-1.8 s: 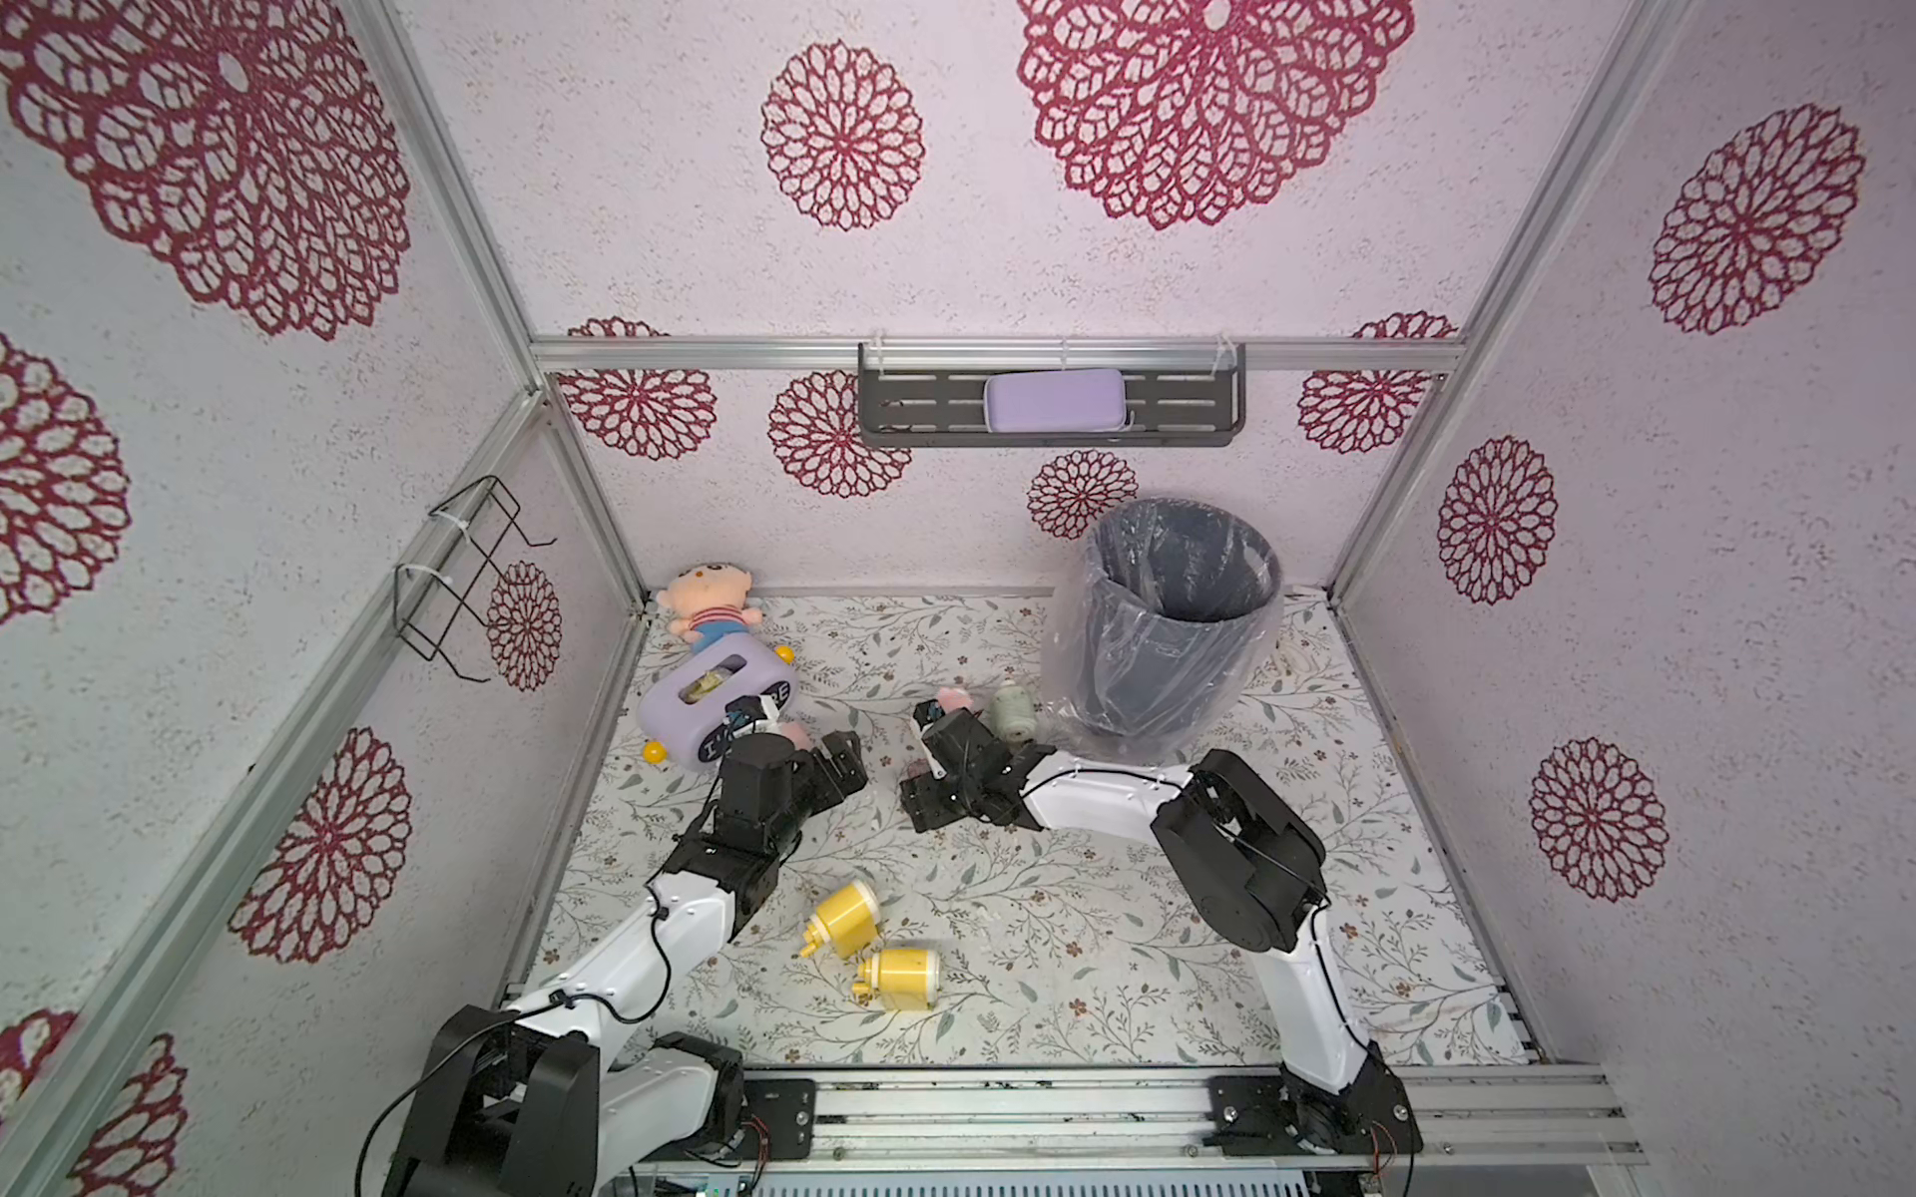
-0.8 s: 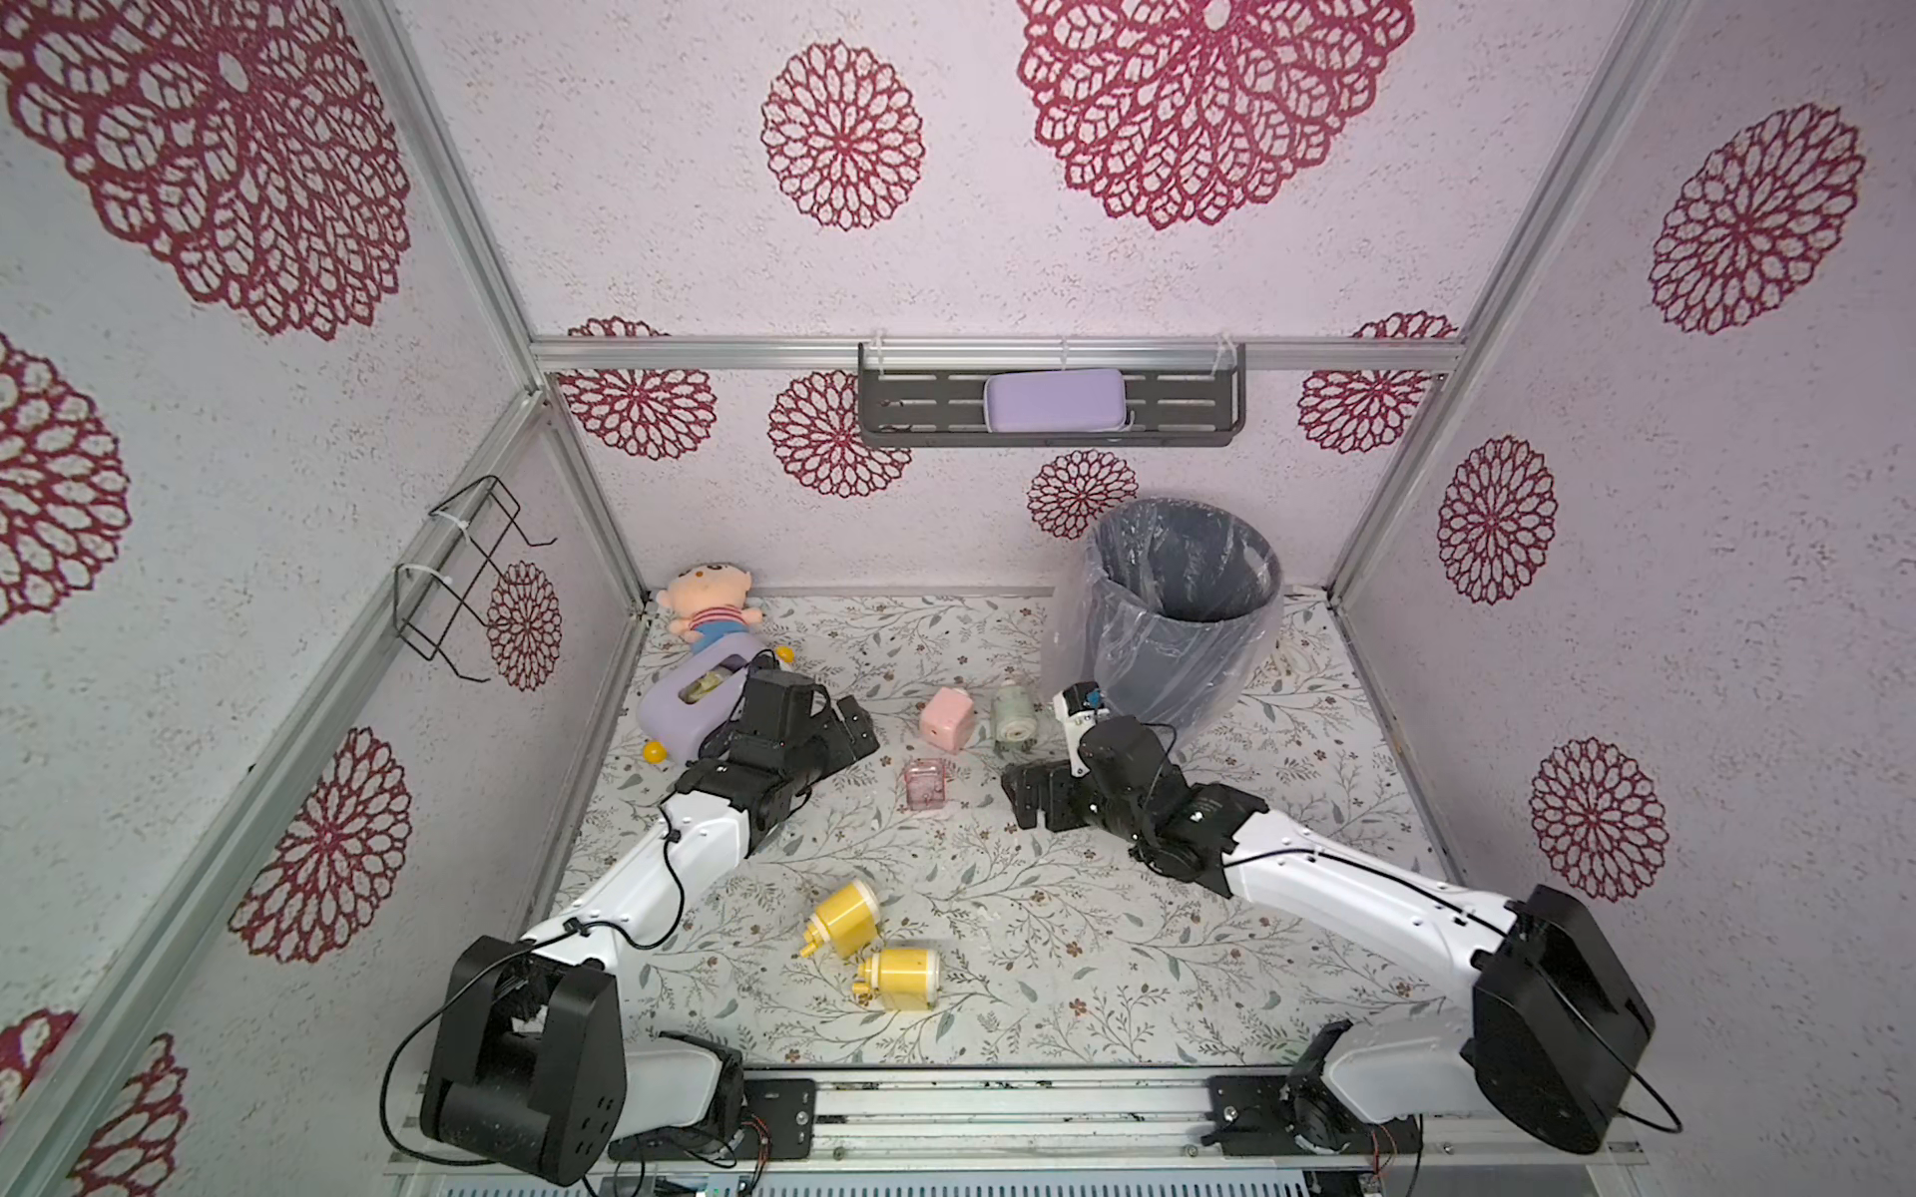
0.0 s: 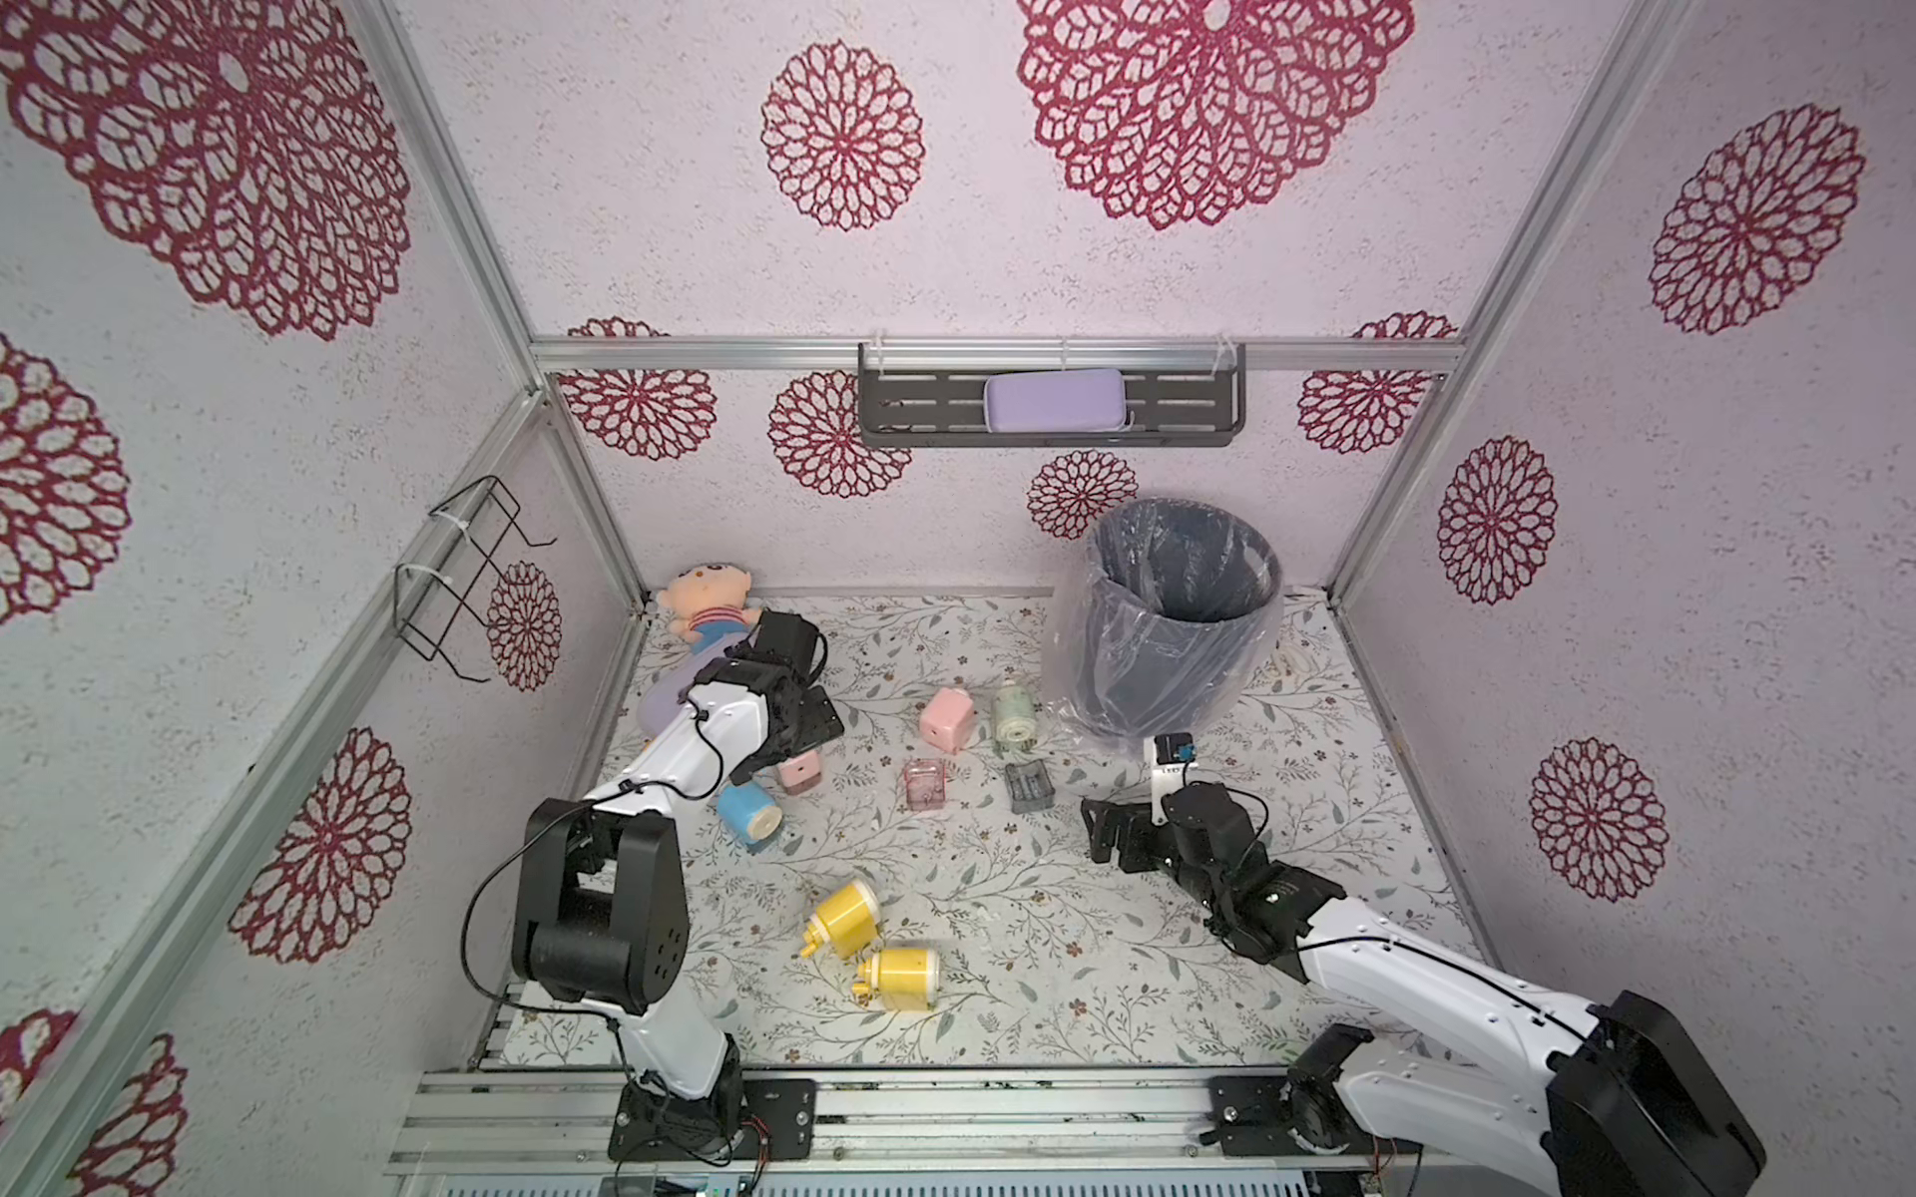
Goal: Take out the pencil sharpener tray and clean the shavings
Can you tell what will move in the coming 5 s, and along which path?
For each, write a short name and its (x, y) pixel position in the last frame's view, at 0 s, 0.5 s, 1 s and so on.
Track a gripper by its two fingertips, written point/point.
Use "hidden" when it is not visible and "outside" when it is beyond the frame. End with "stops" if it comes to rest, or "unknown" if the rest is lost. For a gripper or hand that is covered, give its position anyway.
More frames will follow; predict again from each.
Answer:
pink pencil sharpener: (796, 766) (796, 766) (796, 766) (833, 751) (870, 736) (911, 740) (905, 752) (904, 759) stops
clear pink shavings tray: (799, 781) (799, 781) (799, 781) (839, 766) (878, 751) (920, 758) (916, 770) (915, 779) stops
robot's left gripper: (748, 762)/(815, 729) (753, 763)/(815, 729) (765, 764)/(810, 740) (775, 751)/(813, 733) (846, 719)/(884, 698) (902, 739)/(938, 713) (882, 754)/(919, 722) (881, 767)/(918, 737) stops
robot's right gripper: (1084, 807)/(1154, 801) (1085, 814)/(1152, 802) (1076, 817)/(1141, 803) (1078, 814)/(1143, 801) (1107, 788)/(1178, 782) (1096, 790)/(1167, 783) (1026, 795)/(1092, 772) (973, 830)/(1023, 786) (916, 828)/(957, 778) (901, 817)/(936, 776) (890, 809)/(924, 771)

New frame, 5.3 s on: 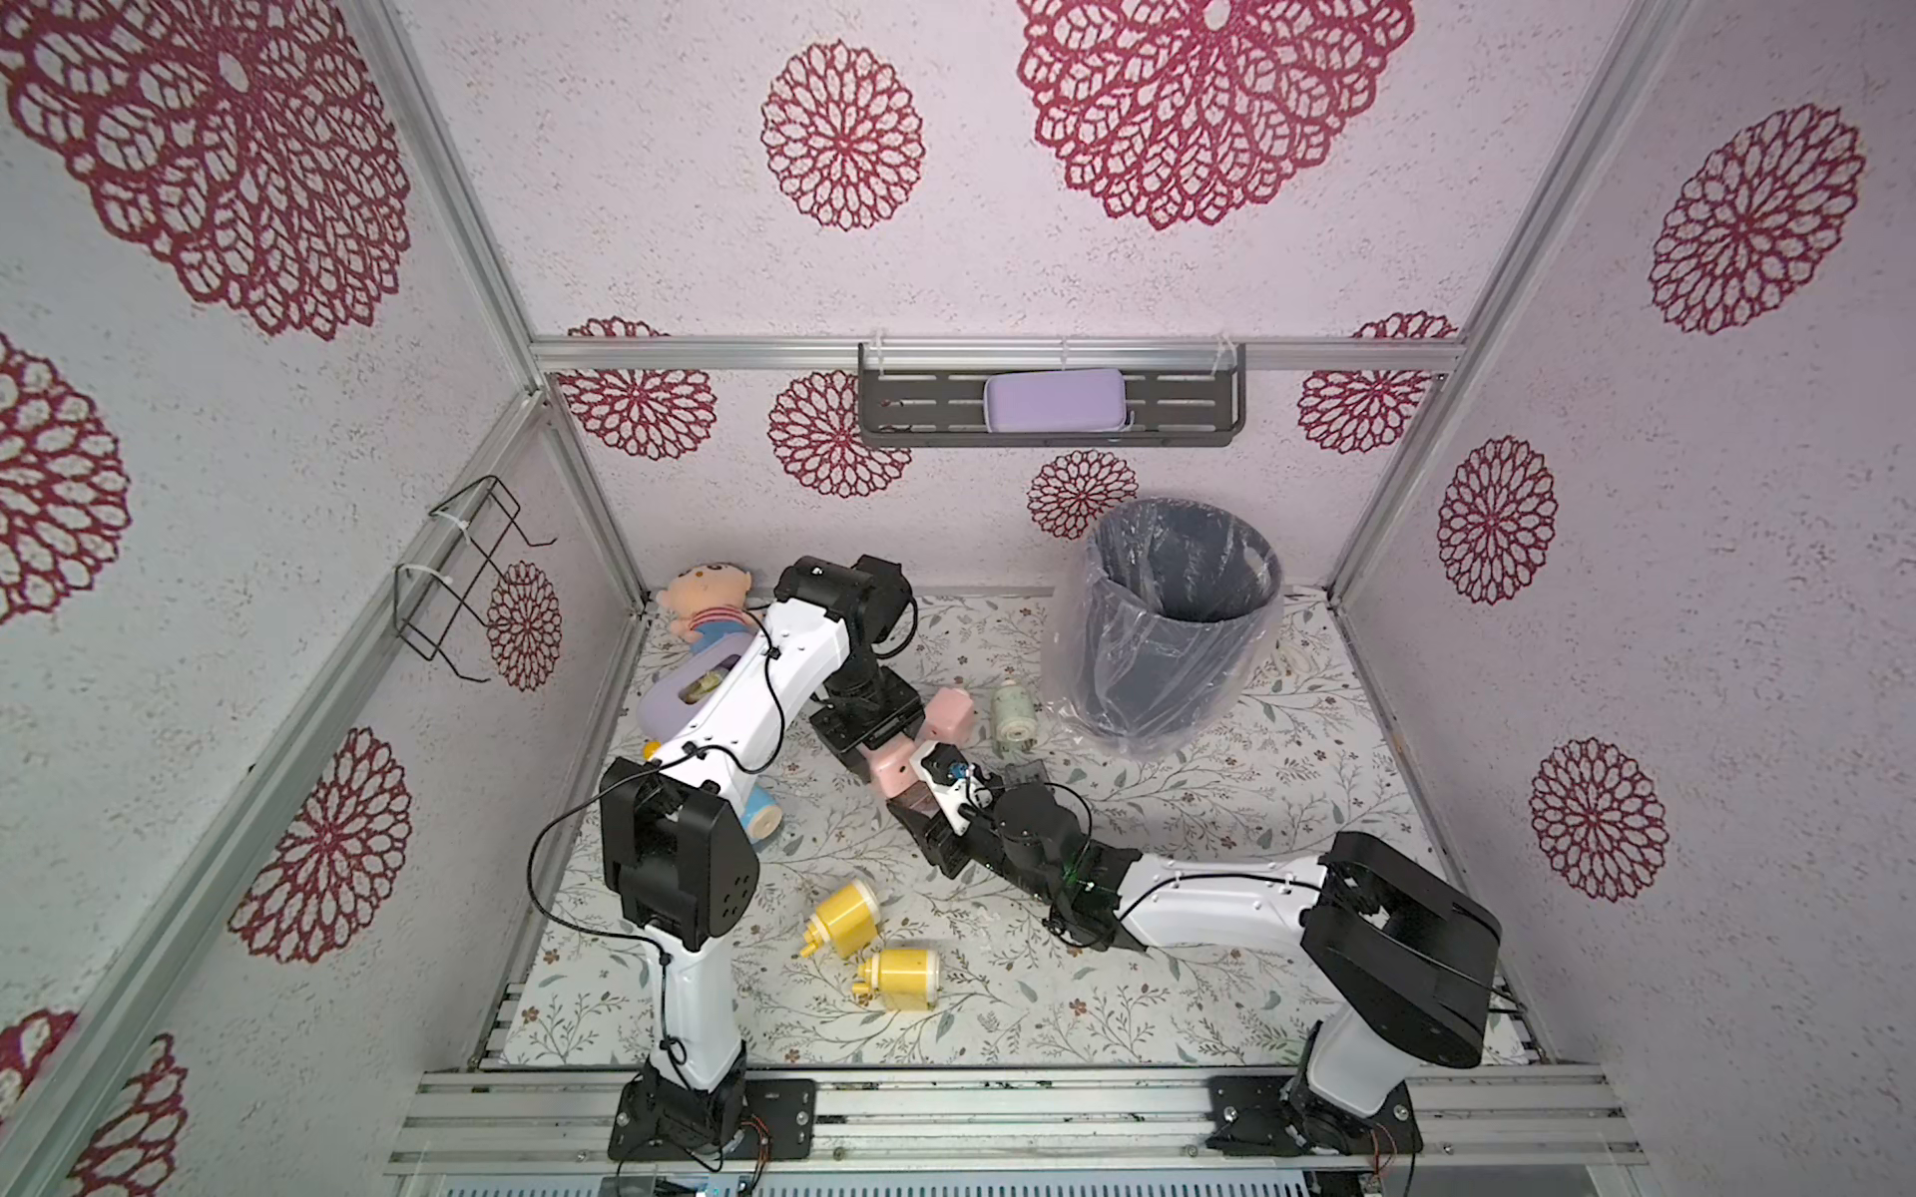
robot's left gripper: (872, 778)/(909, 749) (865, 778)/(902, 750) (863, 783)/(900, 755) (864, 786)/(901, 757) (847, 775)/(883, 748) (838, 772)/(875, 745) stops

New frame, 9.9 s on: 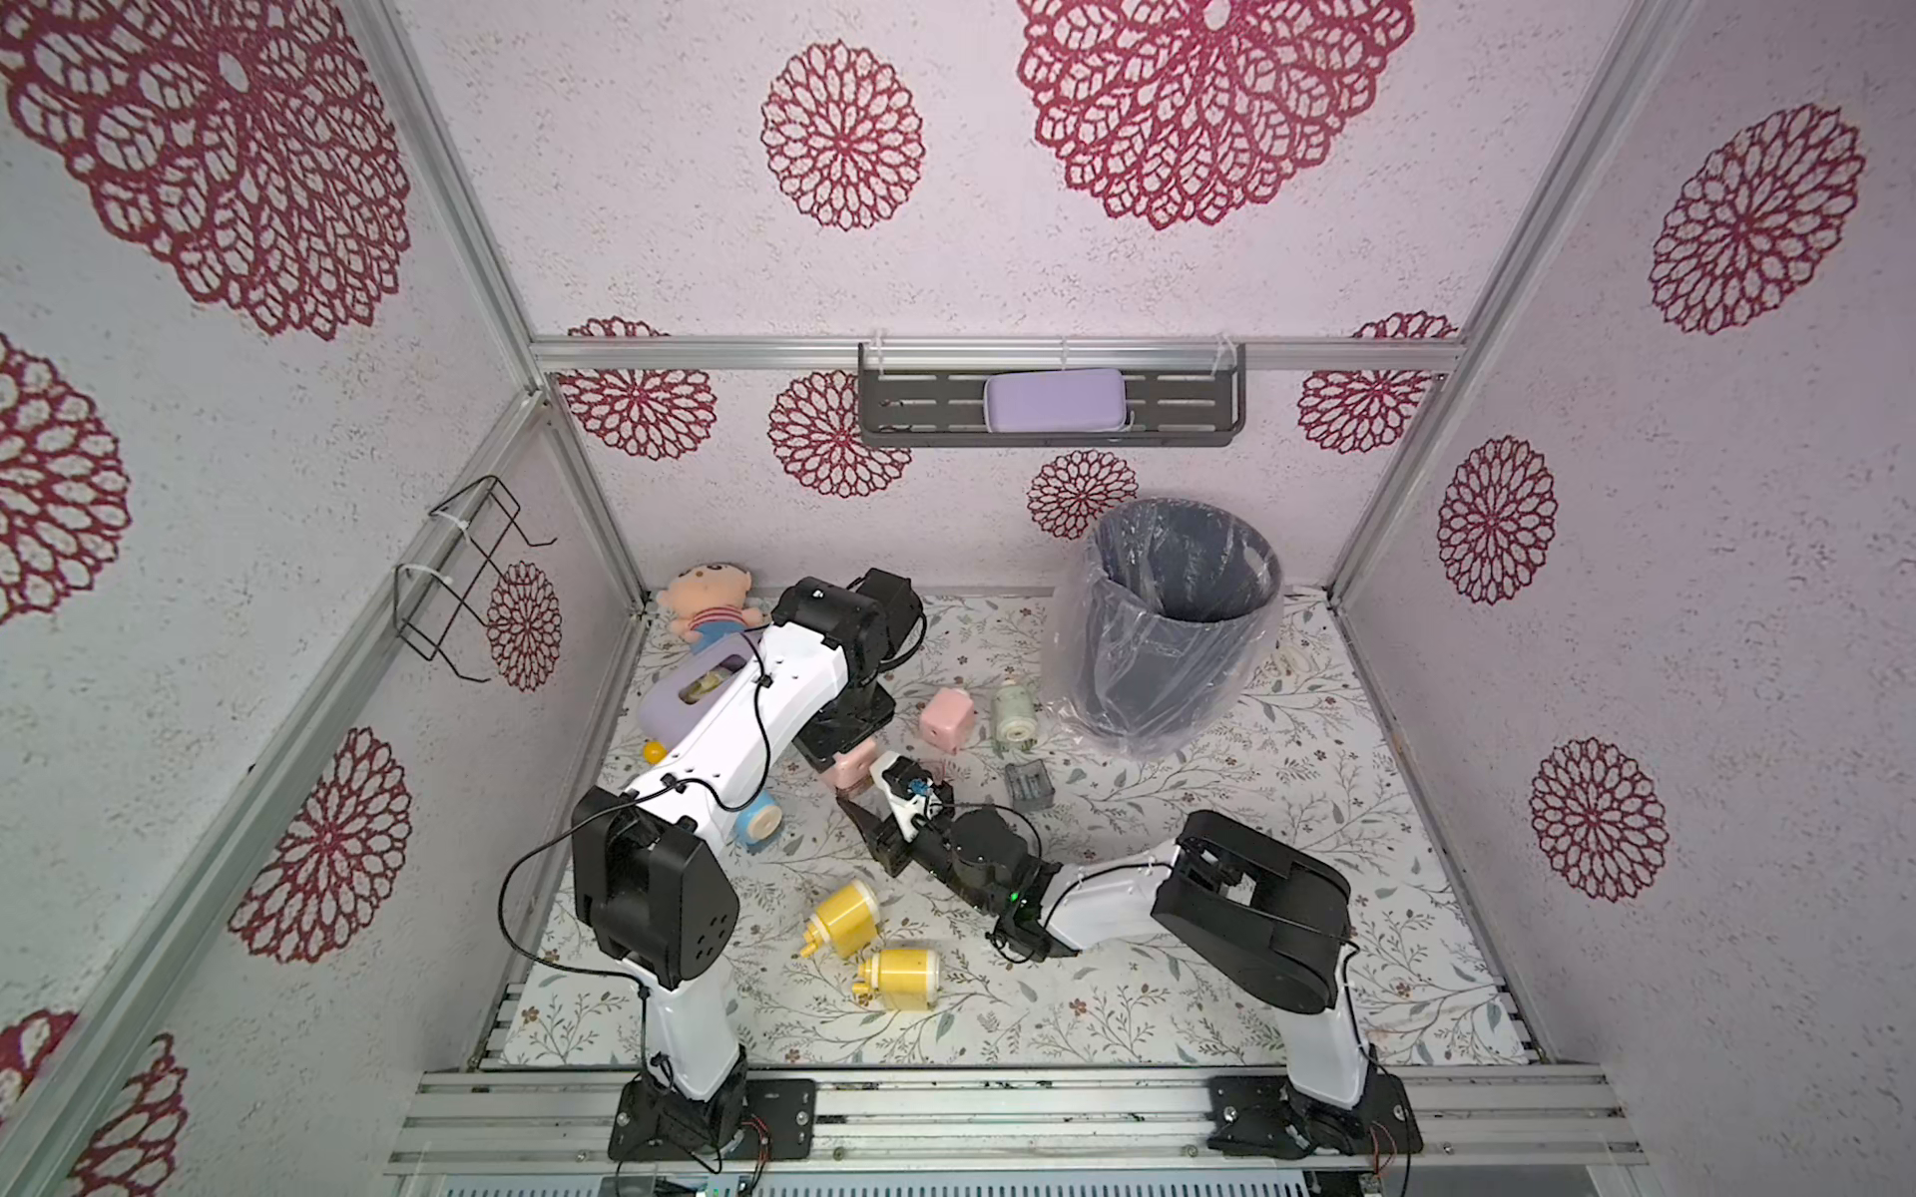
clear pink shavings tray: (862, 784) (864, 786) (862, 784) (862, 785) (862, 787) (864, 788) (866, 791) (878, 798) (907, 809) stops
robot's left gripper: (814, 761)/(851, 733) (816, 760)/(853, 733) (817, 759)/(854, 732) (817, 759)/(854, 732) (817, 758)/(854, 731) (817, 758)/(854, 731) (816, 758)/(853, 731) (810, 744)/(848, 719) (827, 737)/(866, 727) (840, 718)/(878, 710) (846, 726)/(884, 718)
robot's right gripper: (840, 800)/(872, 768) (847, 805)/(879, 774) (829, 794)/(872, 754) (834, 789)/(872, 755) (842, 801)/(879, 767) (841, 801)/(878, 768) (843, 804)/(875, 773) (873, 826)/(904, 793) (910, 842)/(942, 812) stops

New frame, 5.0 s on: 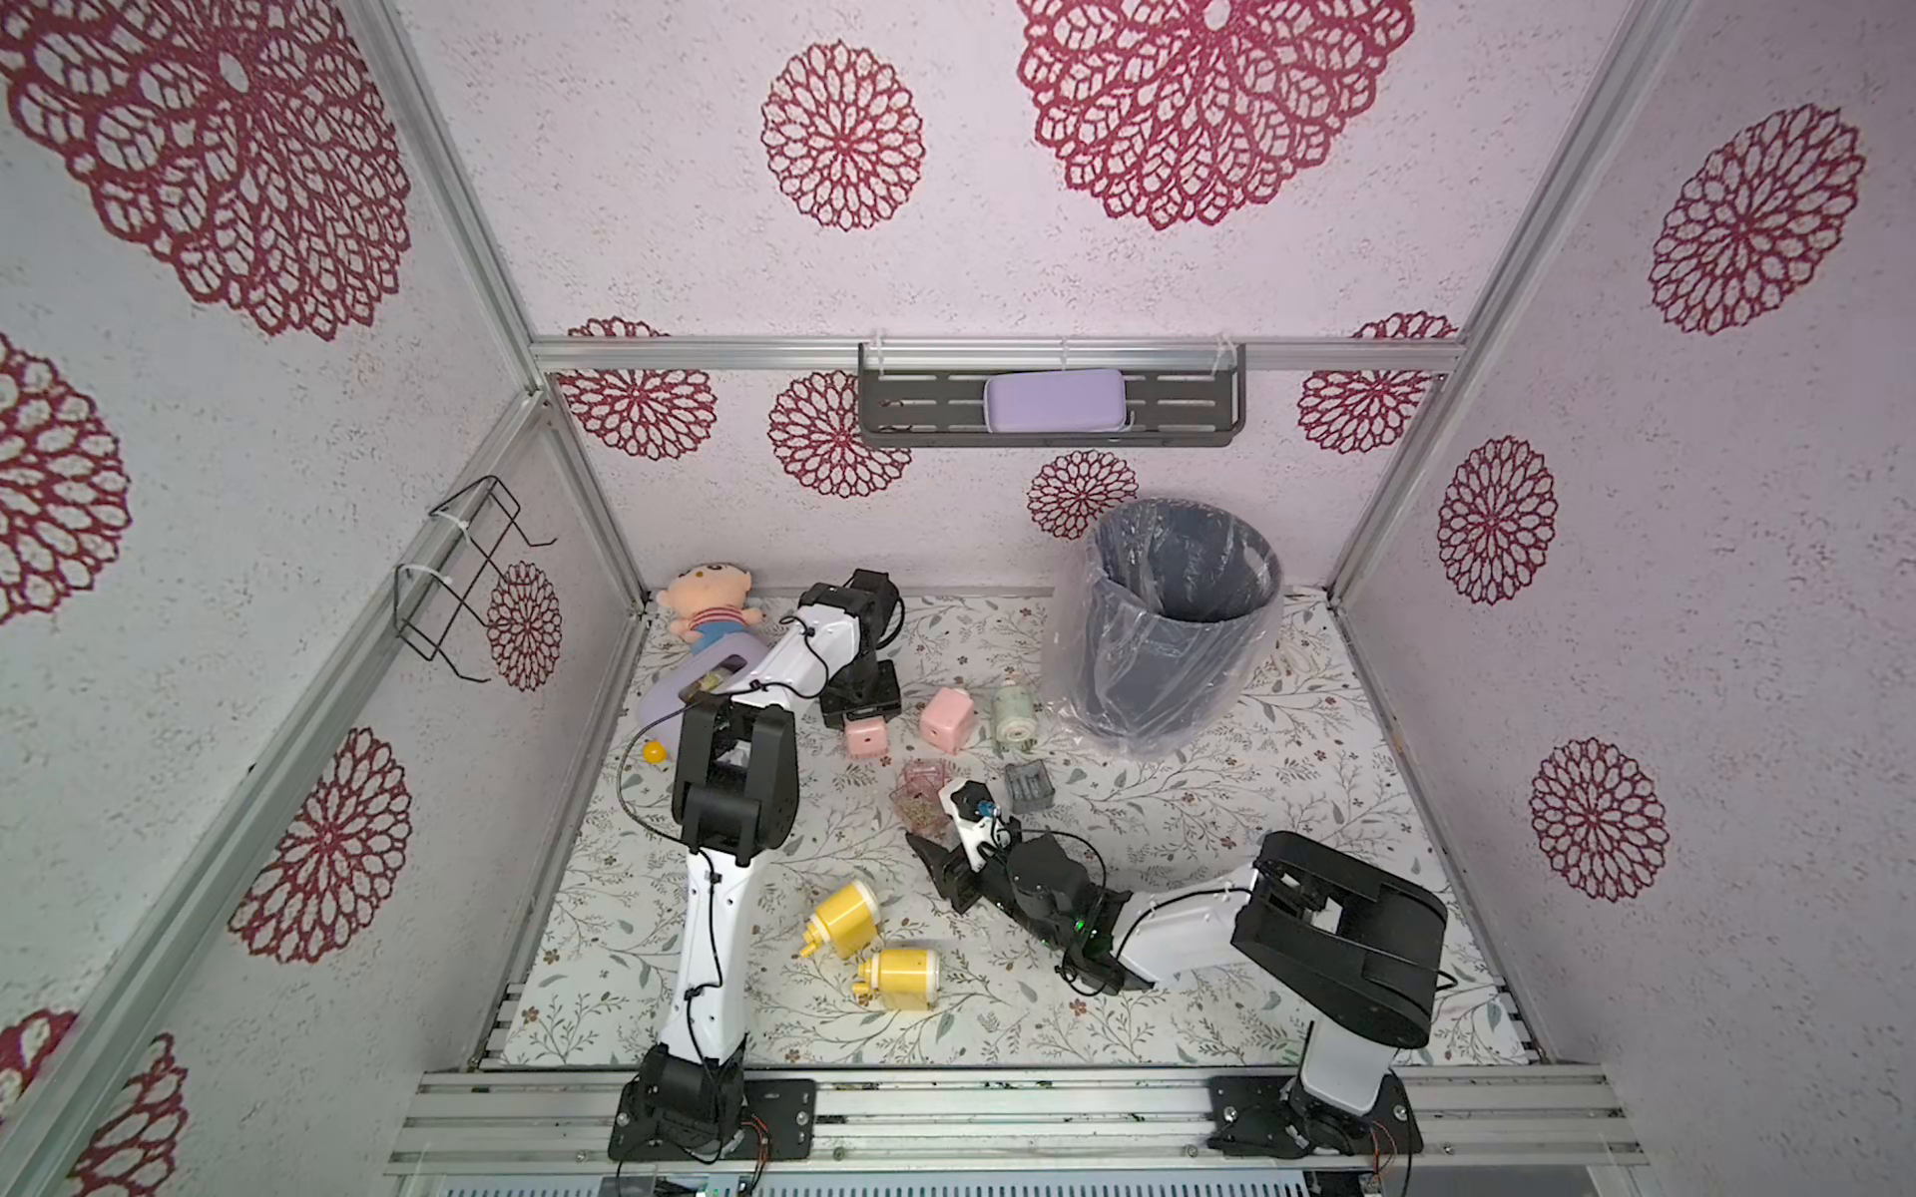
clear pink shavings tray: (916, 805) (946, 787) (1007, 776) (1113, 698) (1143, 598) (1160, 552) (1184, 517) (1162, 508) (1152, 517) (1157, 529) (1161, 558)
robot's left gripper: (846, 726)/(884, 719) (825, 709)/(895, 689) (856, 745)/(928, 724) (855, 752)/(926, 743) (863, 756)/(934, 755) (852, 745)/(925, 745) (841, 749)/(914, 746) (844, 753)/(917, 749) (844, 753)/(917, 749) (844, 753)/(917, 748) (870, 761)/(942, 763)
robot's right gripper: (912, 834)/(945, 807) (935, 815)/(969, 791) (998, 805)/(1033, 783) (1100, 726)/(1142, 714) (1132, 585)/(1177, 582) (1154, 540)/(1192, 557) (1171, 502)/(1173, 546) (1171, 492)/(1153, 536) (1168, 503)/(1147, 547) (1176, 519)/(1154, 561) (1178, 542)/(1157, 582)

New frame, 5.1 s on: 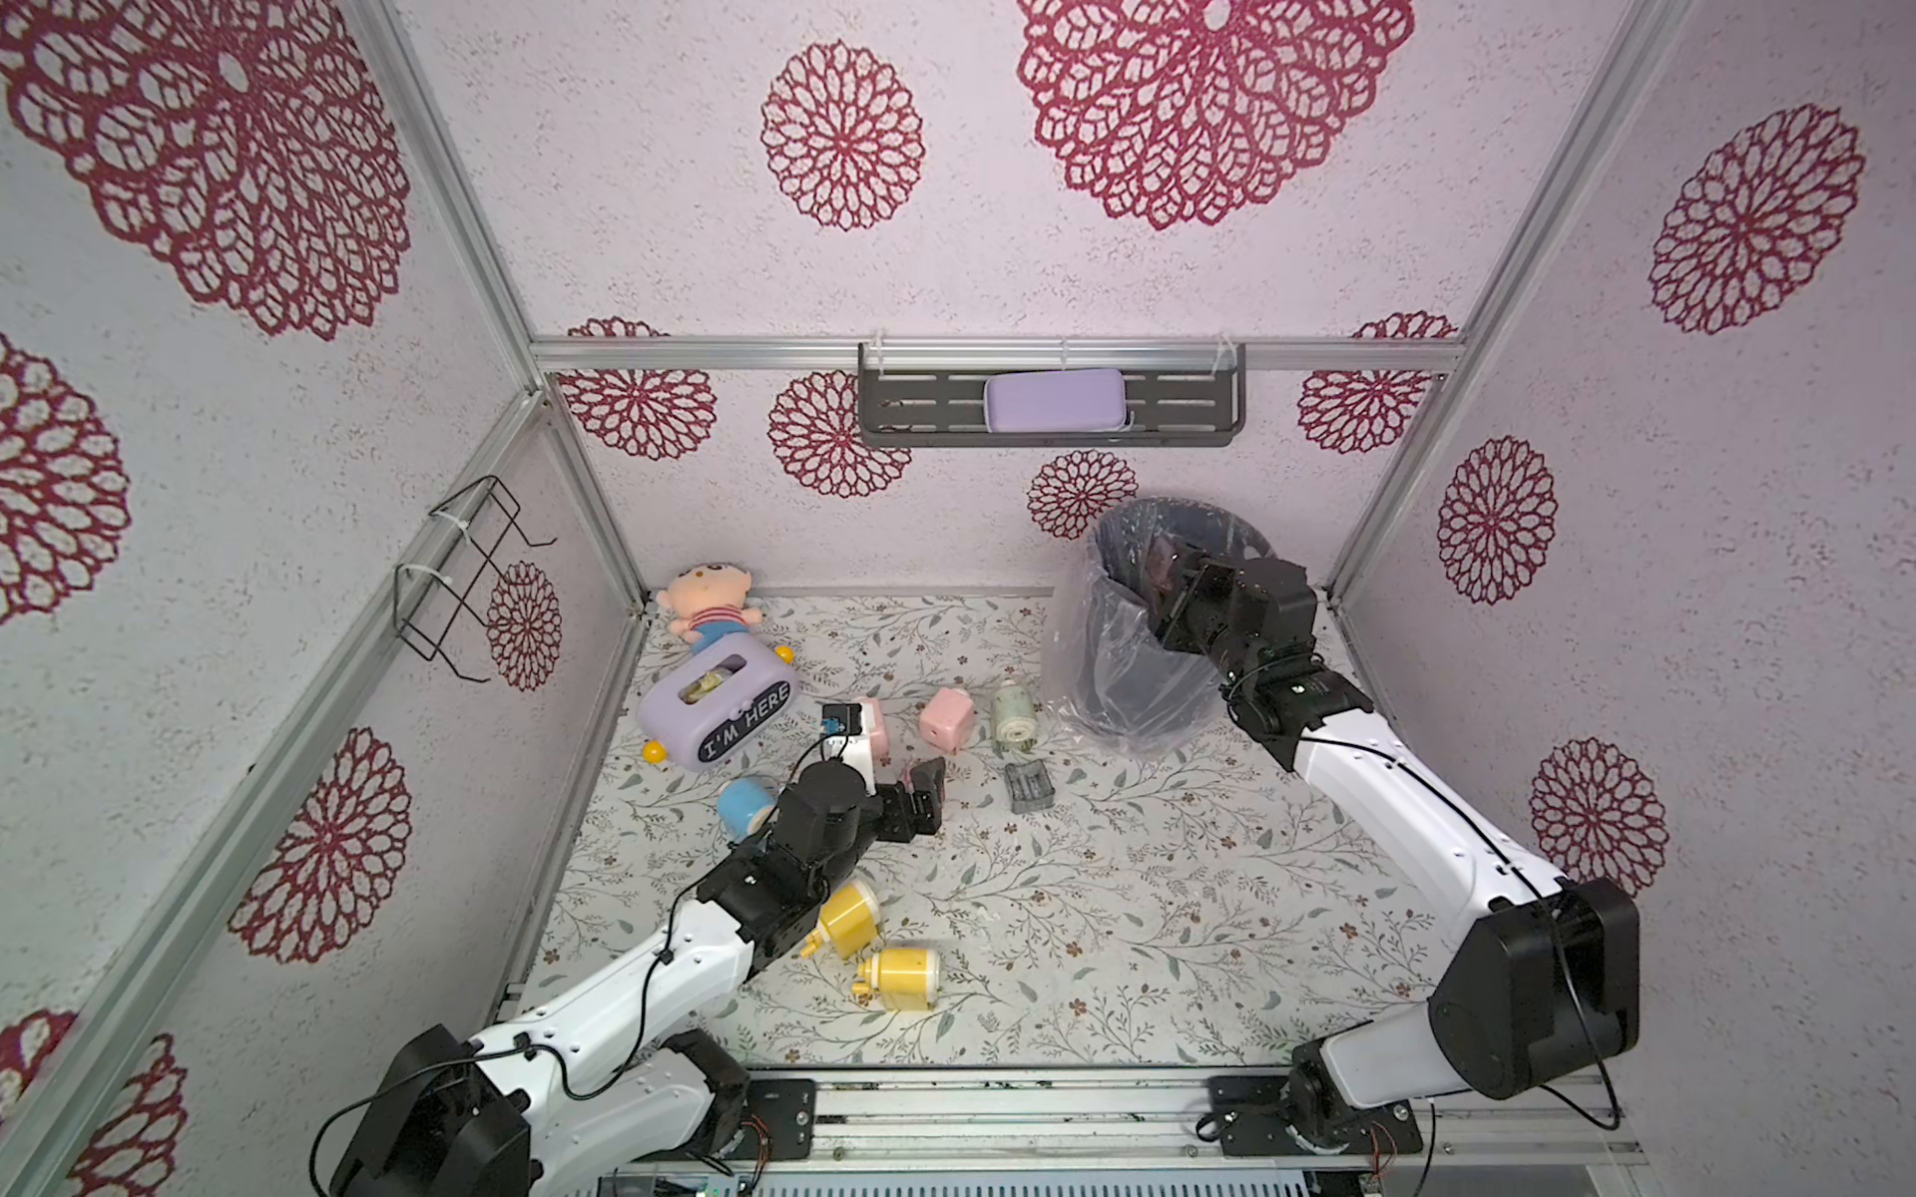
clear pink shavings tray: (1161, 563) (1168, 536) (1170, 538) (1168, 541) (1168, 559) (1141, 555) (1103, 647) (1060, 761) (968, 790) (874, 806) (855, 791)
robot's left gripper: (870, 760)/(942, 763) (878, 754)/(951, 763) (878, 752)/(951, 762) (881, 753)/(954, 763) (886, 757)/(958, 767) (899, 718)/(974, 727) (916, 723)/(988, 724) (889, 780)/(959, 772) (818, 781)/(882, 755) (766, 792)/(822, 748) (755, 805)/(808, 759)
robot's right gripper: (1180, 541)/(1158, 582) (1195, 501)/(1172, 544) (1185, 530)/(1165, 572) (1180, 541)/(1161, 583) (1179, 551)/(1161, 592) (1150, 540)/(1148, 579) (1084, 632)/(1105, 649) (1045, 783)/(1075, 783) (949, 819)/(984, 807) (857, 830)/(895, 815) (849, 821)/(888, 807)

